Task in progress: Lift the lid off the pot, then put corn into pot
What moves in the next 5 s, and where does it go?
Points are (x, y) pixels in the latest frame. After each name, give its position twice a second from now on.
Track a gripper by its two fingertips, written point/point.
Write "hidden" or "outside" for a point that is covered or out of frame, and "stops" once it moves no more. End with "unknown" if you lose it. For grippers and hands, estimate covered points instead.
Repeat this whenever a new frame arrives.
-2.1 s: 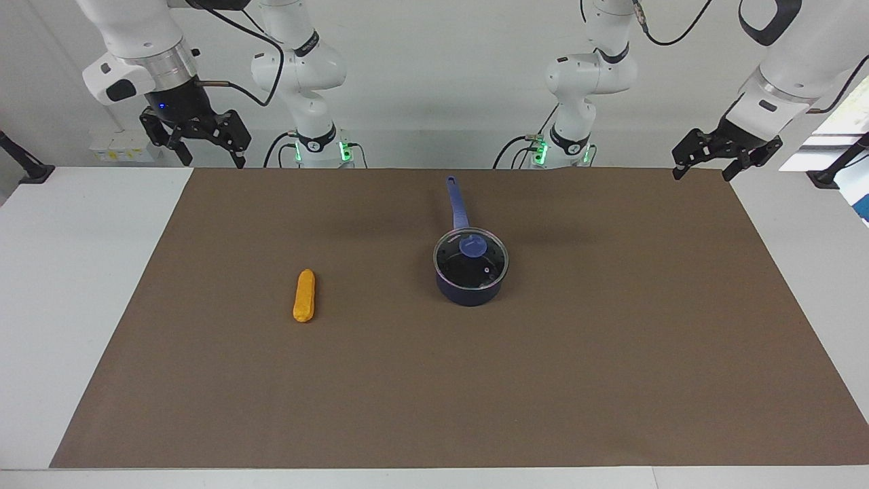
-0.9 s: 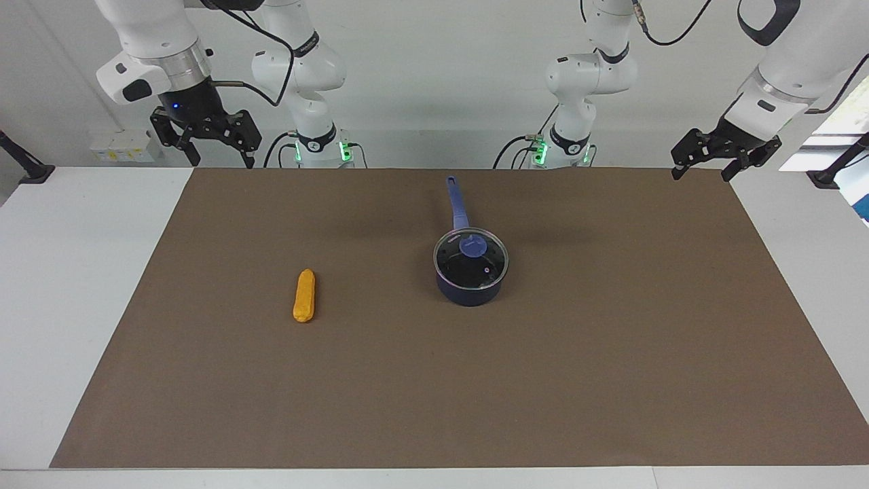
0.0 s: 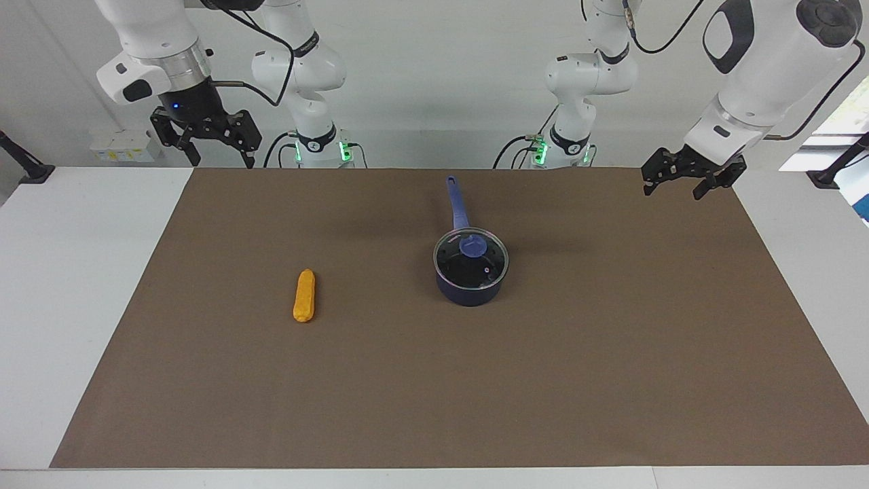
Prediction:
yellow corn cob: (304, 296) (304, 296) (304, 296) (304, 296) (304, 296) (304, 296) (304, 298) (311, 300) (324, 296) (346, 275) (364, 250)
glass lid with blue knob: (471, 257) (471, 257) (471, 257) (471, 257) (471, 257) (471, 257) (471, 257) (471, 257) (471, 257) (471, 257) (493, 257)
robot's left gripper: (649, 192)/(695, 196) (612, 213)/(657, 217) (553, 228)/(596, 231) (496, 243)/(536, 241) (457, 248)/(496, 243) (456, 254)/(494, 249) (457, 257)/(495, 252) (458, 257)/(492, 251) (458, 257)/(490, 251) (462, 256)/(482, 252) (481, 254)/(499, 251)
robot's right gripper: (199, 162)/(249, 165) (197, 167)/(248, 169) (204, 204)/(253, 207) (232, 256)/(277, 257) (261, 288)/(303, 285) (281, 308)/(320, 304) (294, 312)/(318, 310) (298, 312)/(314, 311) (319, 304)/(337, 304) (339, 280)/(357, 280) (358, 258)/(376, 258)

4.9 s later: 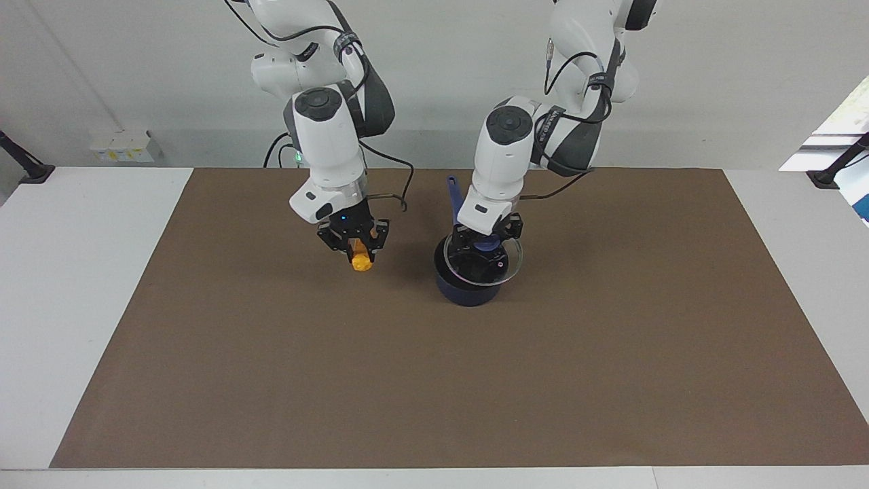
yellow corn cob: (358, 253) (405, 234) (443, 230) (464, 244) (471, 254) (467, 265) (467, 271) stops
glass lid with blue knob: (483, 255) (559, 268) (625, 279) (651, 280) (652, 275) (645, 274) stops
robot's left gripper: (474, 254)/(491, 250) (550, 265)/(570, 264) (625, 274)/(645, 277) (652, 279)/(671, 283) (645, 271)/(662, 274) (636, 269)/(663, 274) (639, 271)/(677, 276) (648, 269)/(688, 269) (670, 234)/(713, 233) (682, 202)/(727, 200) (679, 191)/(724, 190)
robot's right gripper: (352, 261)/(370, 260) (399, 241)/(417, 240) (434, 240)/(451, 238) (465, 254)/(481, 252) (466, 262)/(482, 260) (461, 278)/(478, 276) (461, 282)/(477, 280) (459, 283)/(478, 279) (453, 275)/(491, 268) (405, 254)/(447, 251) (305, 233)/(350, 238)

